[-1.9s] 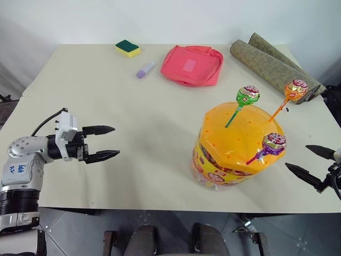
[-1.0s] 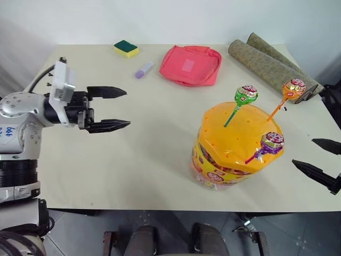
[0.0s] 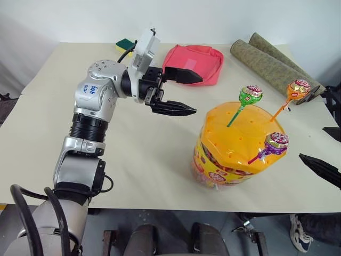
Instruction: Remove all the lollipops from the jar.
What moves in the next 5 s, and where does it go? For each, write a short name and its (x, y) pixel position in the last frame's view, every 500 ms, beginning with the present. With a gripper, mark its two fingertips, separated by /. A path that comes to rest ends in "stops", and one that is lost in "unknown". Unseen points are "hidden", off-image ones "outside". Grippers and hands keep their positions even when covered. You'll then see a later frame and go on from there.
green lollipop: (246, 102) (249, 103) (249, 103) (251, 103) (255, 50) (178, 93) (129, 124) (122, 129) stops
left gripper: (203, 80)/(197, 111) (229, 82)/(216, 117) (250, 87)/(237, 123) (251, 97)/(249, 111) (254, 46)/(257, 52) (179, 90)/(180, 94) (131, 120)/(131, 123) (129, 113)/(130, 118) (145, 84)/(150, 100) (156, 83)/(152, 109) (160, 89)/(151, 119)
right gripper: (322, 129)/(299, 155) (324, 129)/(299, 155) (326, 132)/(298, 155) (329, 131)/(300, 155) (331, 128)/(302, 153) (329, 129)/(301, 153) (321, 131)/(295, 155) (319, 130)/(294, 155) (320, 127)/(296, 152) (309, 117)/(285, 147) (294, 101)/(280, 126)

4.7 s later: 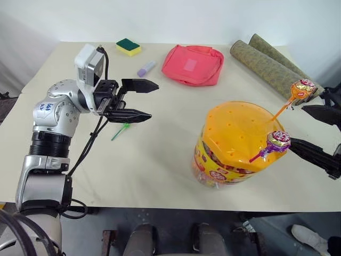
orange lollipop: (297, 97) (298, 94) (298, 92) (304, 86) (314, 129) (314, 153) hidden (290, 151) stops
purple lollipop: (273, 145) (276, 143) (279, 141) (306, 145) (302, 142) (301, 140) (303, 141) (301, 139) (275, 135) (267, 144) (265, 151)
yellow-lidded candy jar: (239, 145) (240, 144) (241, 143) (248, 142) (246, 141) (245, 141) (247, 142) (246, 141) (239, 141) (238, 145) (235, 147)
left gripper: (159, 87)/(152, 116) (161, 91)/(151, 121) (163, 94)/(150, 126) (164, 92)/(152, 124) (160, 98)/(150, 128) (157, 103)/(149, 131) (155, 103)/(147, 132) (159, 101)/(151, 129) (162, 98)/(154, 126) (164, 98)/(156, 126) (168, 98)/(160, 126)
right gripper: (301, 108)/(282, 140) (289, 96)/(278, 117) (278, 84)/(273, 94) (283, 84)/(281, 89) (301, 127)/(298, 129) (309, 151)/(303, 153) (318, 148)/(294, 153) (307, 124)/(288, 147) (293, 126)/(274, 156) (286, 135)/(268, 170) (278, 136)/(264, 176)

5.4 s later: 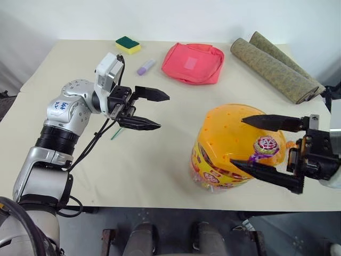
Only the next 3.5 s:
purple lollipop: (262, 151) (276, 125) (290, 99) hidden (331, 142) (323, 145) (333, 137) (333, 139)
yellow-lidded candy jar: (235, 147) (234, 146) (233, 146) stops
left gripper: (170, 98)/(161, 126) (168, 98)/(159, 127) (167, 98)/(158, 127) (165, 101)/(155, 130) (157, 111)/(147, 140) (151, 120)/(141, 150) (144, 115)/(142, 140) (127, 114)/(130, 135)
right gripper: (241, 120)/(230, 161) (245, 111)/(238, 134) (249, 101)/(247, 107) outside (322, 142)/(320, 145) (316, 146)/(310, 150) (326, 138)/(306, 150) (305, 150)/(294, 173)

